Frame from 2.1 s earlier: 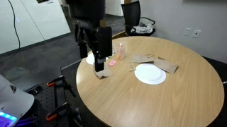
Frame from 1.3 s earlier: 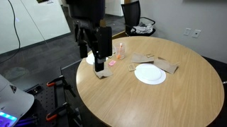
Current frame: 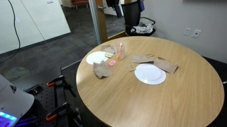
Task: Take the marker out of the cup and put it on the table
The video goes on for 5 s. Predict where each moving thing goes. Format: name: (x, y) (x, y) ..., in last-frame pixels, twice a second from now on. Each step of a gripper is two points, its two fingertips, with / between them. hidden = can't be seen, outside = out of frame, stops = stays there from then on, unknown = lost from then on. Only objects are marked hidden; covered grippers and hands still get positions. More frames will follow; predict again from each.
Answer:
gripper: (142, 10)/(121, 16) (145, 6)/(128, 13) (143, 8)/(127, 13) (134, 12)/(121, 16) (126, 19)/(115, 20) (124, 27)/(113, 26) (123, 33)/(112, 32) (123, 33)/(113, 32) (120, 37)/(114, 36) (120, 41)/(115, 40) (121, 42)/(116, 42)

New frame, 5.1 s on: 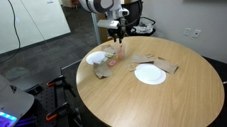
orange marker: (120, 51) (120, 51) (120, 51) (120, 51) (120, 51) (120, 51) (120, 46) (120, 39) (121, 39) (121, 42) (122, 45)
gripper: (121, 43)/(116, 42) (121, 44)/(117, 43) (122, 45)/(118, 44) (123, 46)/(119, 45) (123, 47)/(120, 46) (122, 47)/(120, 46) (123, 42)/(121, 42) (122, 34)/(120, 34) (120, 24)/(118, 24) (122, 25)/(120, 24) (125, 39)/(124, 38)

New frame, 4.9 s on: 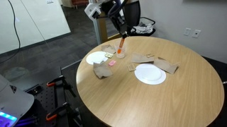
orange marker: (122, 44) (120, 53) (117, 63) (122, 70) (123, 76) (123, 80) (125, 82) (126, 84) stops
gripper: (125, 37)/(123, 36) (124, 50)/(123, 48) (123, 59)/(123, 57) (128, 67)/(128, 64) (130, 74)/(130, 71) (129, 79)/(130, 76) (131, 83)/(131, 80) (132, 83)/(132, 81) (134, 85)/(134, 76) (139, 78)/(137, 66) (143, 65)/(139, 55)

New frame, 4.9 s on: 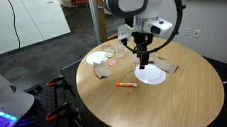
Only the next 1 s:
gripper: (142, 69)/(139, 58) (143, 57)/(139, 47) (144, 48)/(138, 40)

